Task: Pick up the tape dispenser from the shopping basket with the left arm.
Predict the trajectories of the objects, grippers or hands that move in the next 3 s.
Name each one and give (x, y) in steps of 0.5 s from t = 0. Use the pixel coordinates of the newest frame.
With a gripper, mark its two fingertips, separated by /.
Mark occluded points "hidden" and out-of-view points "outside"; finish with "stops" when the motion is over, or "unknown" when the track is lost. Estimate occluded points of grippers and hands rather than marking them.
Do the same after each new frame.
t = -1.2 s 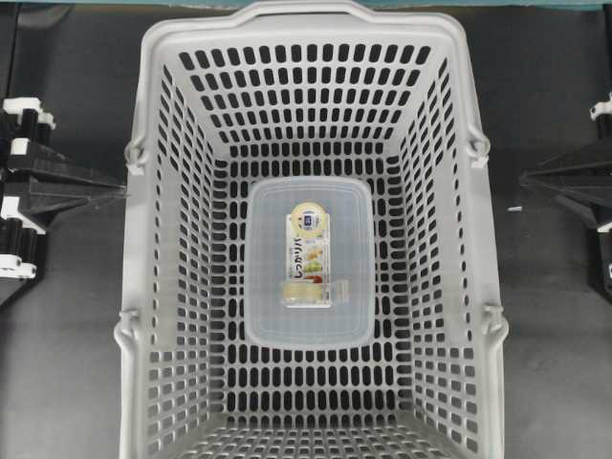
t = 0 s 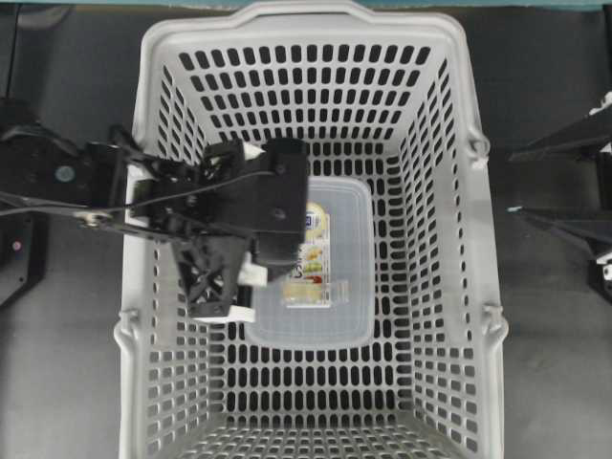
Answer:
clear tape dispenser with yellowish tape: (315, 293) (315, 293) (315, 292) (328, 265) (331, 242) stops
left gripper: (270, 199)/(265, 275) (289, 218)/(287, 291) (302, 239)/(304, 305) (314, 248)/(312, 278) (314, 223)/(312, 256) stops

